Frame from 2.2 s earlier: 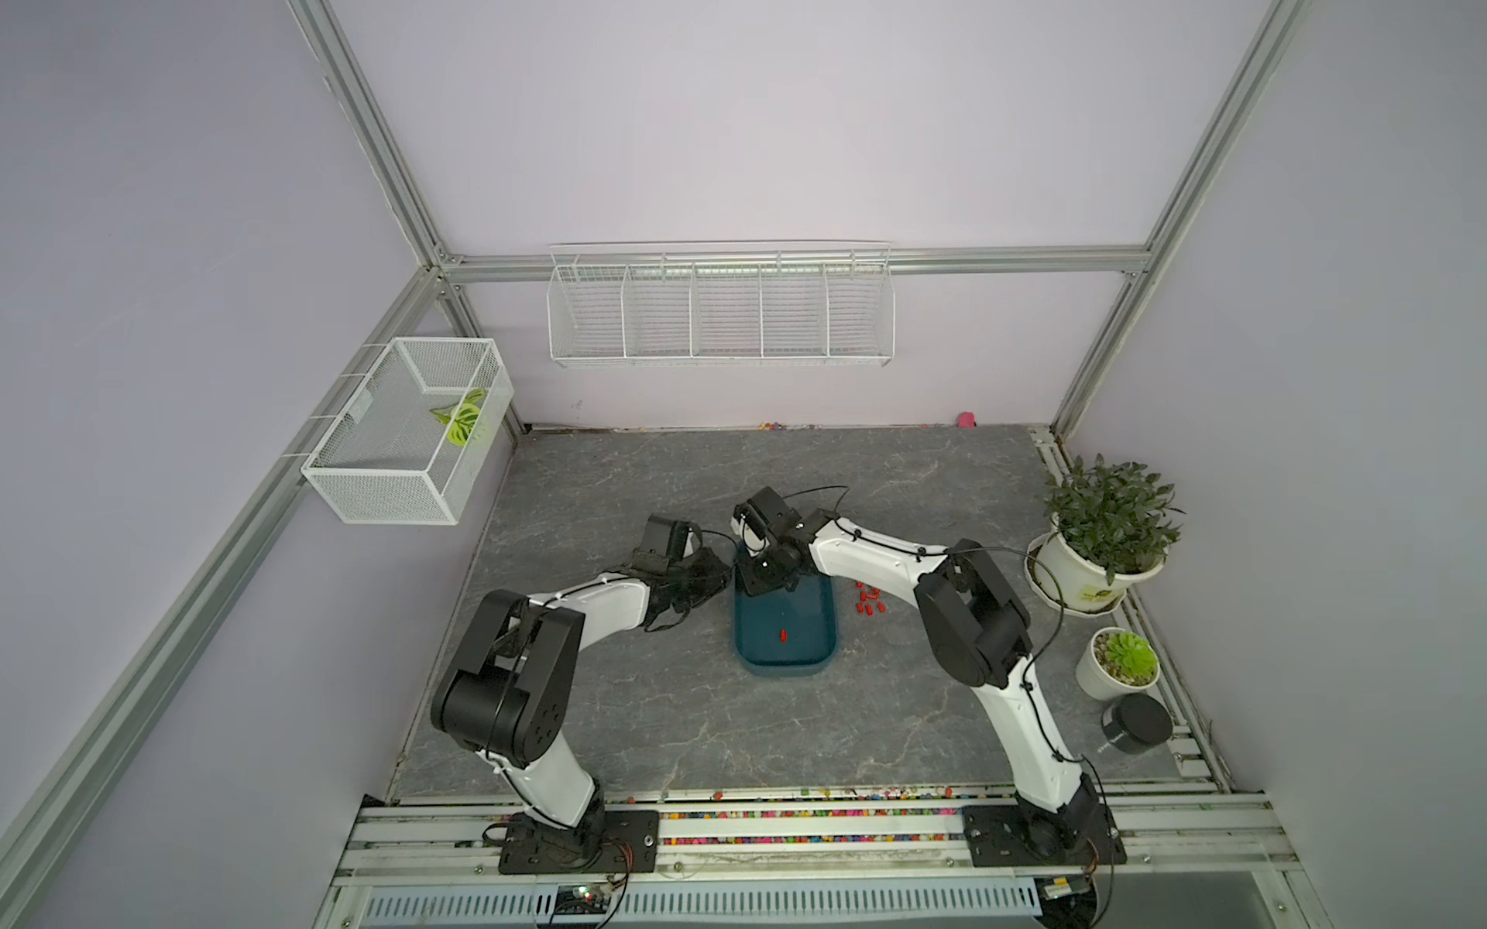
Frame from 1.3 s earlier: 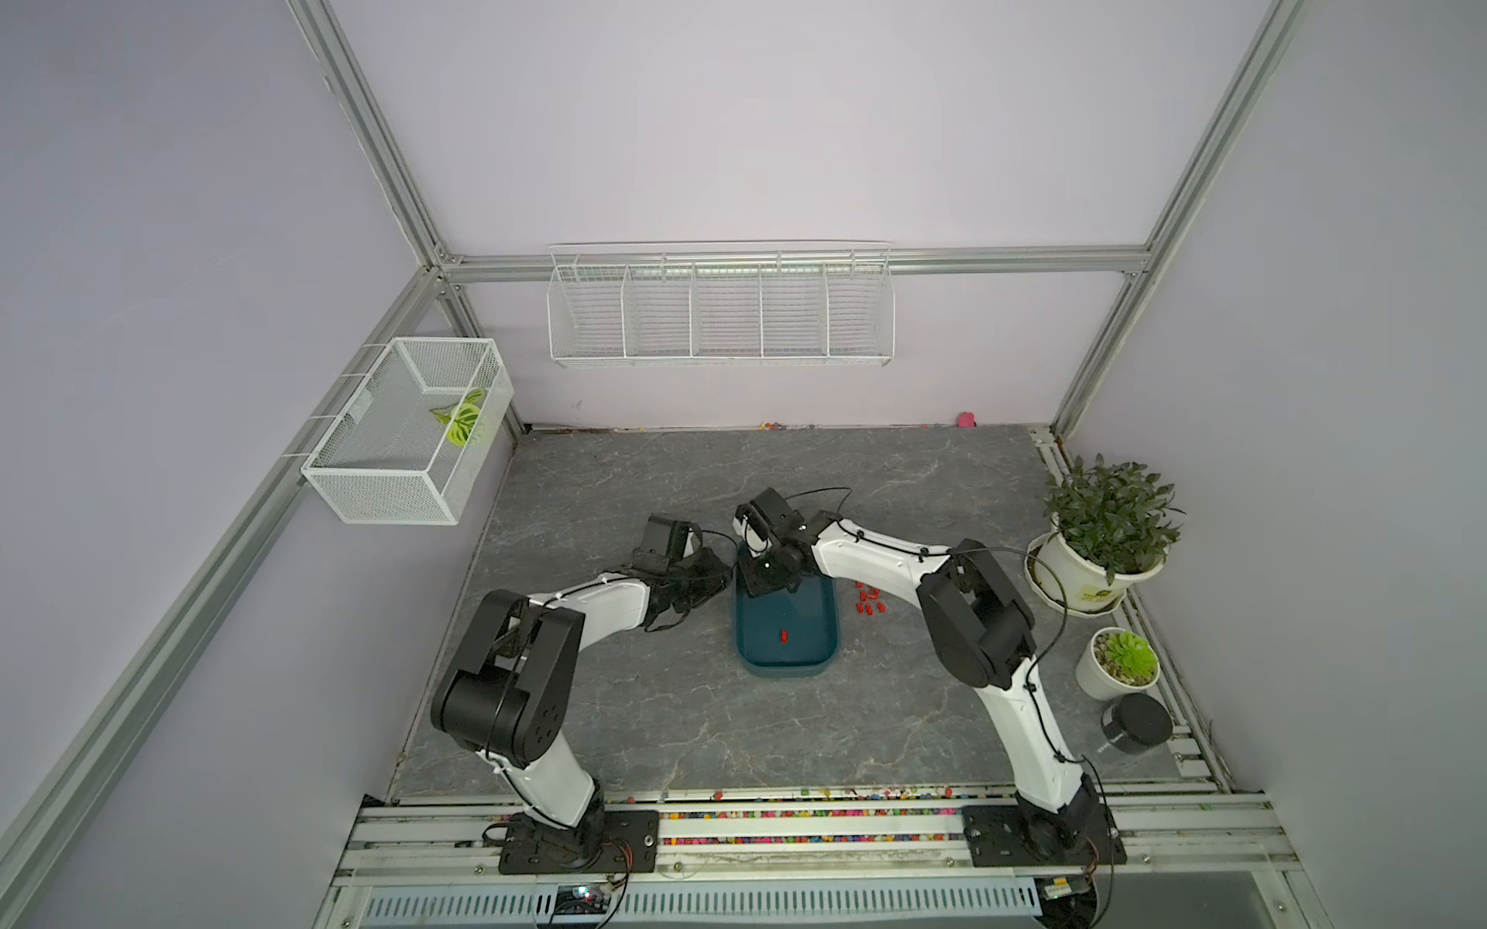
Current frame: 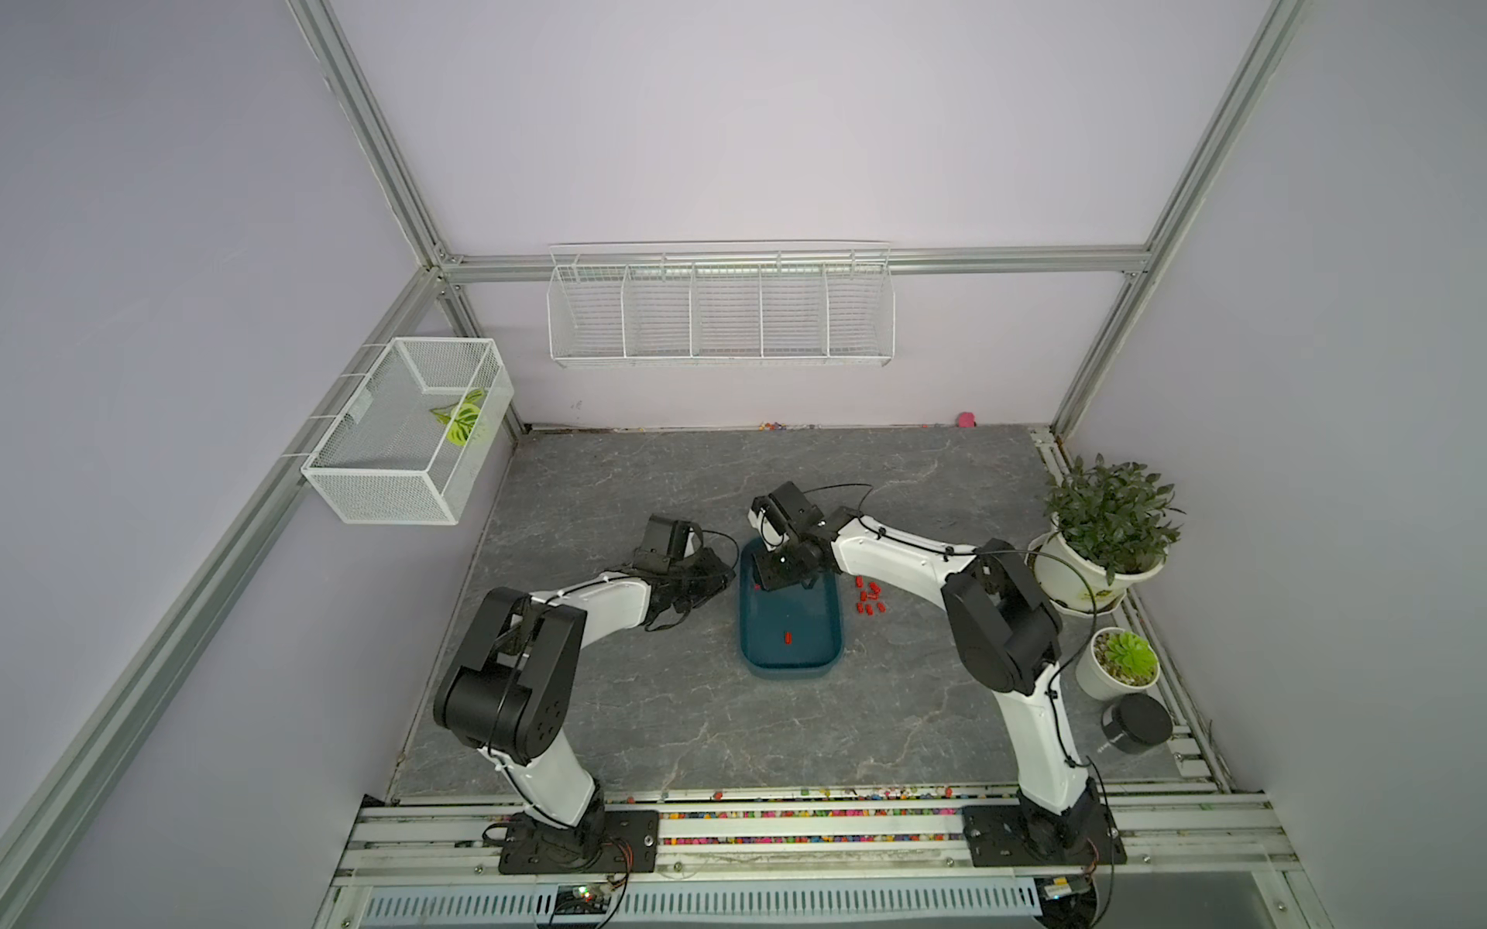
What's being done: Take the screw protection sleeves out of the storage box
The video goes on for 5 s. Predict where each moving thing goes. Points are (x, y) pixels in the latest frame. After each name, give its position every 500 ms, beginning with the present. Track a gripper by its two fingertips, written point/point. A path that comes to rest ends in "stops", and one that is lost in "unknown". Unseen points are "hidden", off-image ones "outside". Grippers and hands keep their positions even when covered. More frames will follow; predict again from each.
right gripper: (764, 590)/(760, 581) (760, 590)/(755, 581) (760, 590)/(755, 581) (760, 590)/(755, 581) (761, 594)/(756, 584) (762, 597)/(757, 588) (759, 597)/(755, 588) (757, 596)/(753, 588) (757, 595)/(754, 590) (765, 597)/(763, 592) (810, 590)/(808, 585)

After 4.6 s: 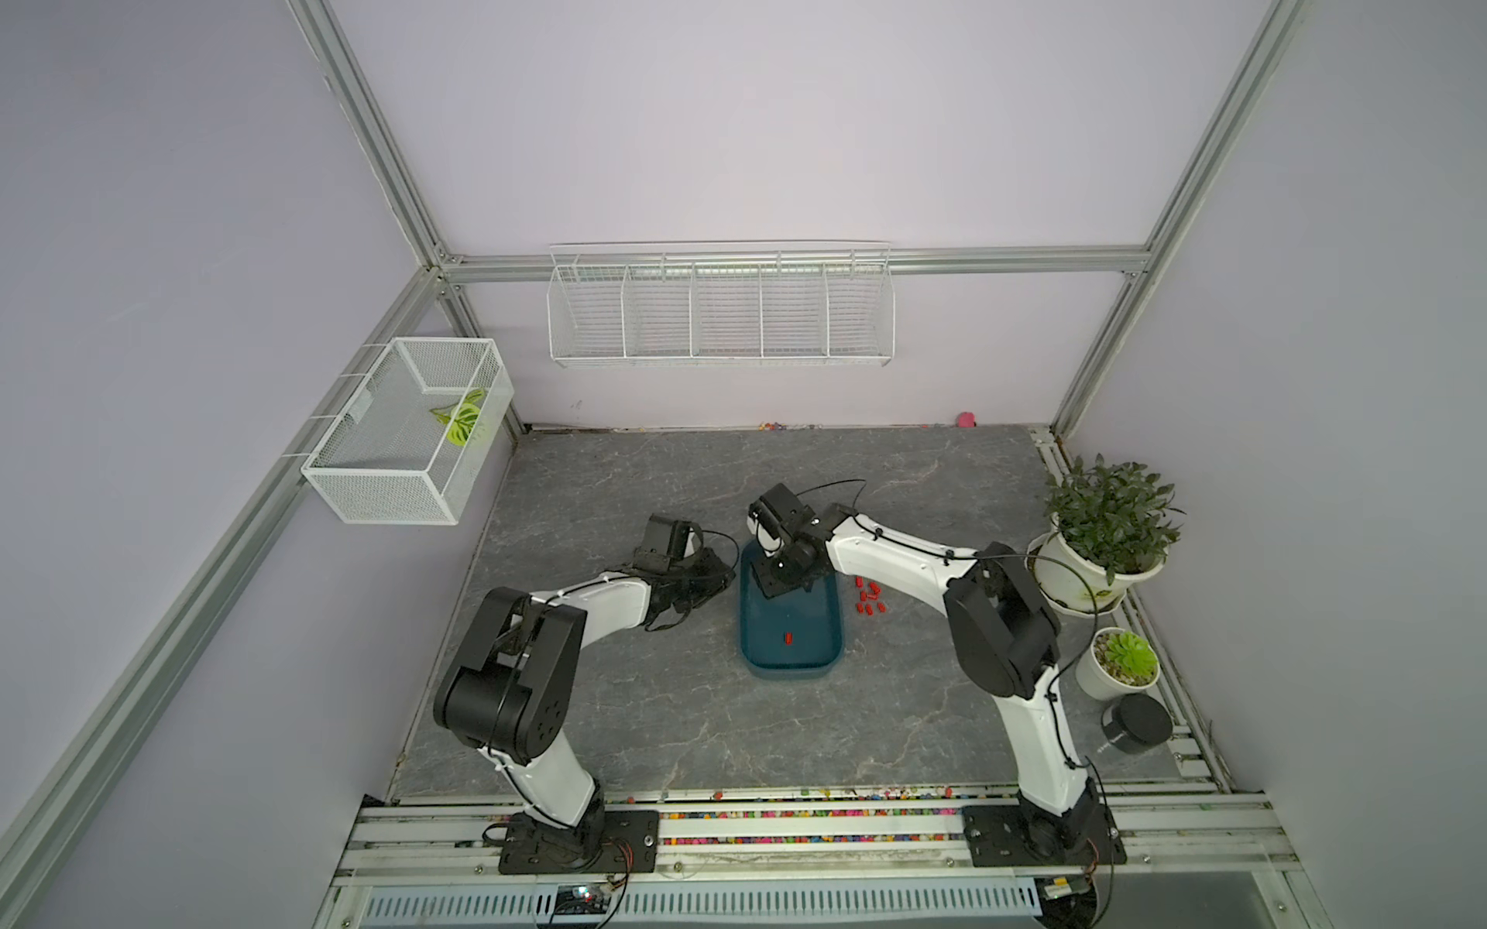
right gripper: (767, 597)/(764, 592) (821, 588)/(819, 583) (874, 588)/(872, 583) (915, 608)/(913, 604) (940, 609)/(937, 605) (945, 612)/(942, 608) (950, 616)/(947, 611) (953, 618)/(950, 613) (930, 611)/(928, 607) (891, 602)/(889, 597) (885, 602)/(882, 597)

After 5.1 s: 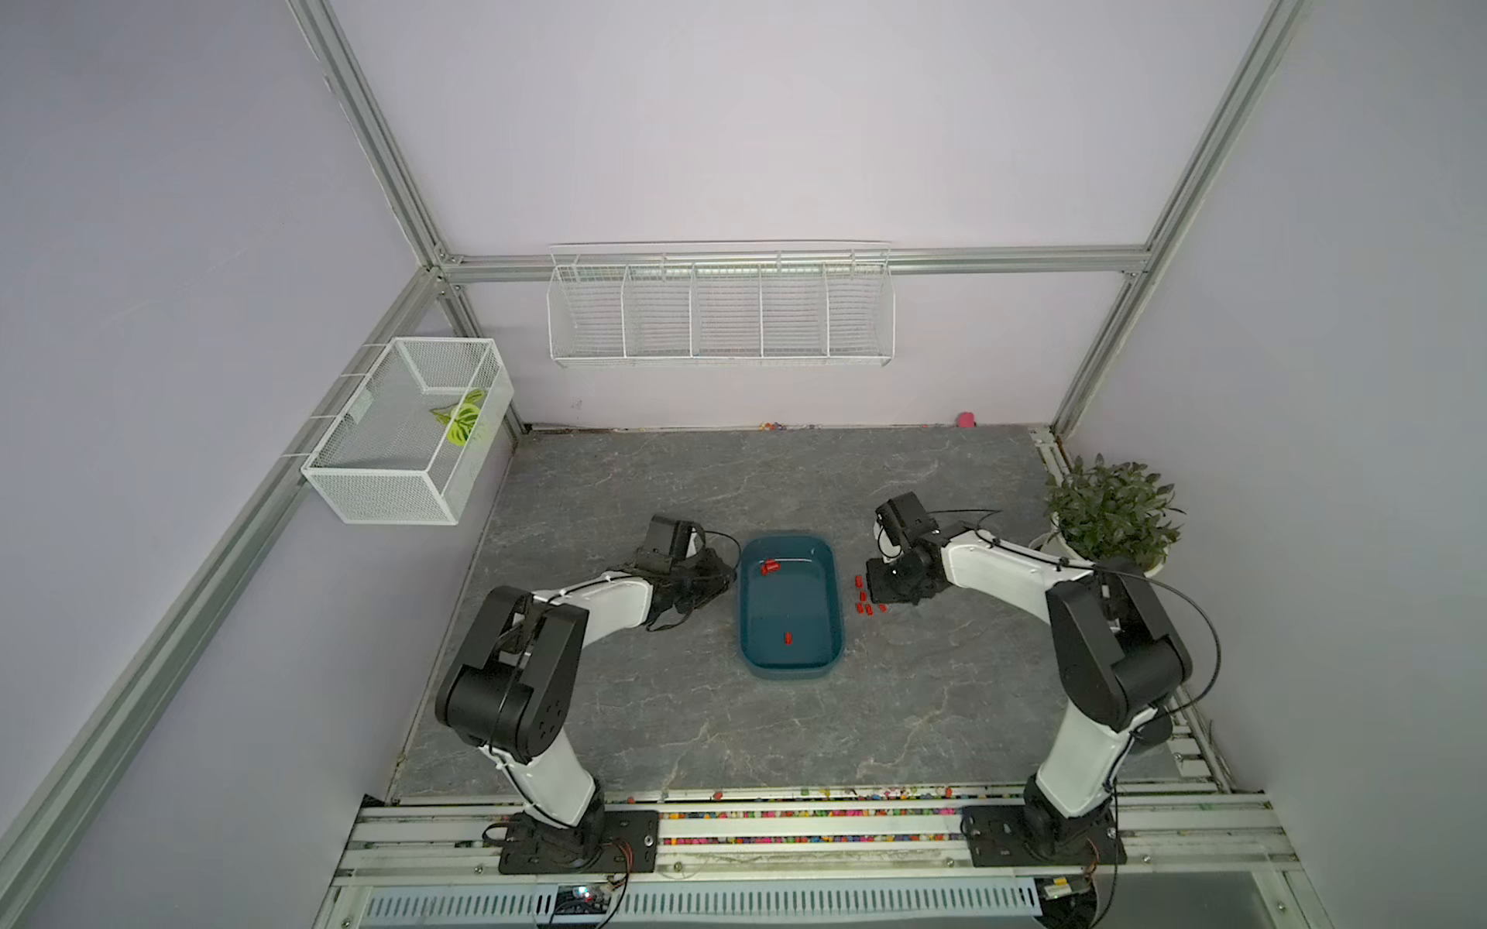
right gripper: (885, 602)/(883, 597) (891, 605)/(889, 601) (894, 602)/(890, 594) (863, 563)/(858, 553) (828, 561)/(823, 552) (794, 572)/(789, 563) (773, 577)/(768, 568) stops

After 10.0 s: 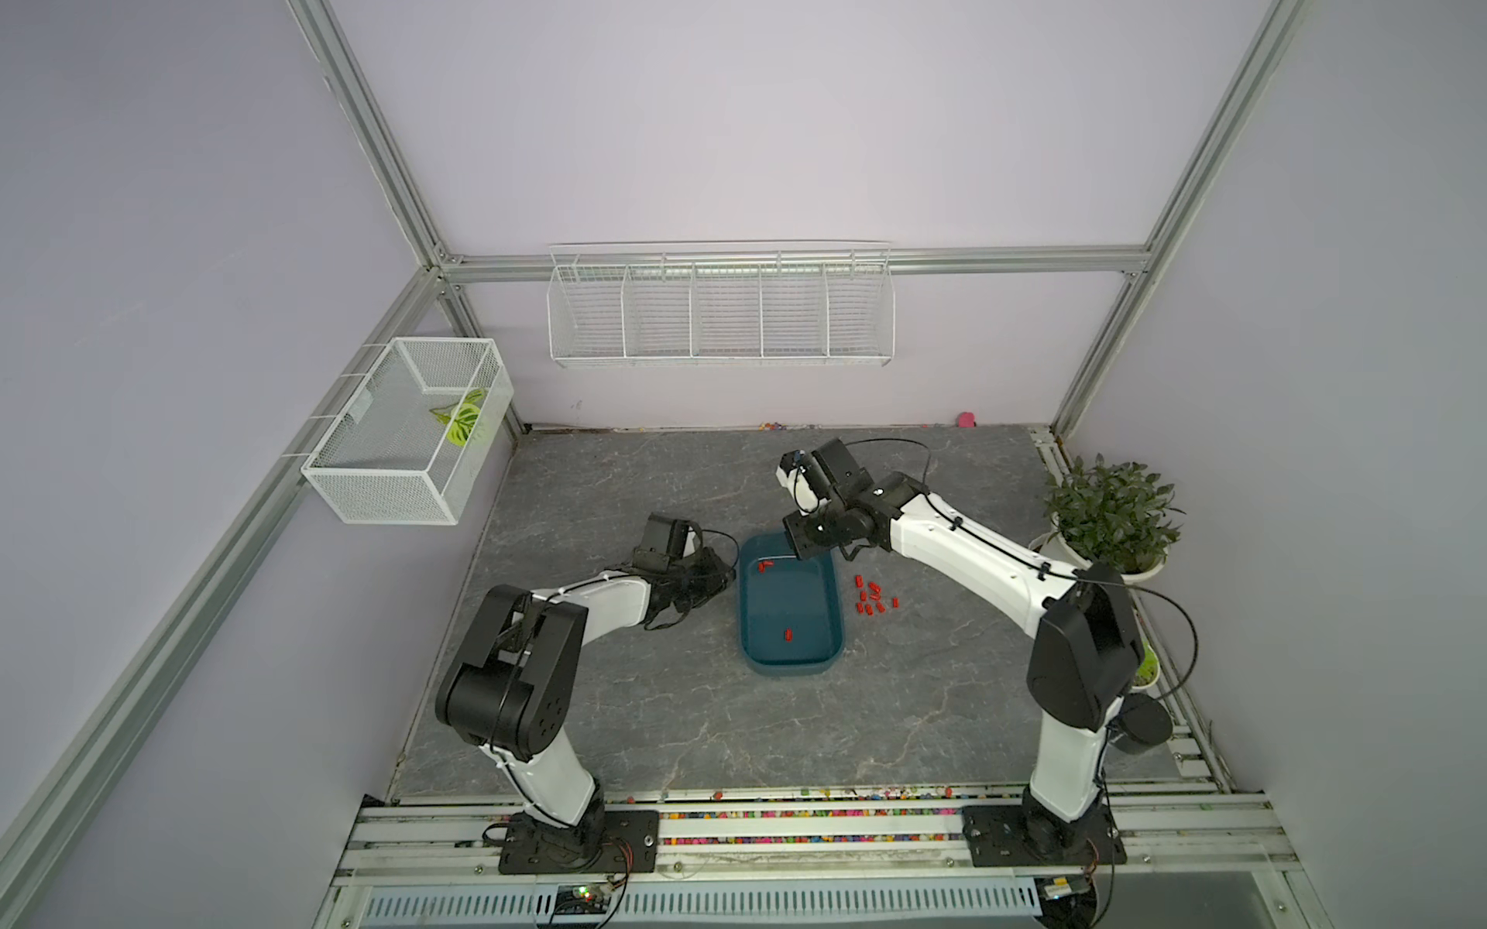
right gripper: (799, 557)/(797, 553) (862, 581)/(860, 577) (879, 606)/(877, 601) (888, 622)/(885, 618) (886, 619)/(884, 614) (885, 611)/(883, 605) (881, 604)/(878, 595) (858, 586)/(854, 576) (818, 576)/(814, 566) (781, 584)/(777, 575) (772, 585)/(767, 576)

